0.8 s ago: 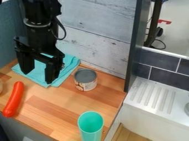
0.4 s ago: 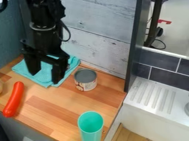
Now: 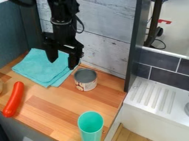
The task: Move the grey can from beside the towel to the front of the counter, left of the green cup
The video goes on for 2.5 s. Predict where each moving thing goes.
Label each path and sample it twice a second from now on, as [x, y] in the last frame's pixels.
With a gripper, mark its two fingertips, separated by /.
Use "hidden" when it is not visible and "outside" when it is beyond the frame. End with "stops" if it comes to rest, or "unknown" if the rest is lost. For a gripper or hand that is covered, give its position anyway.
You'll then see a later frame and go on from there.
grey can: [86, 79] [86, 79] [86, 79] [78, 88] [66, 103] [56, 115]
black robot gripper: [52, 62]/[71, 69] [57, 68]/[75, 74] [62, 73]/[78, 78] [55, 83]/[71, 88] [40, 95]/[57, 103] [28, 105]/[46, 114]

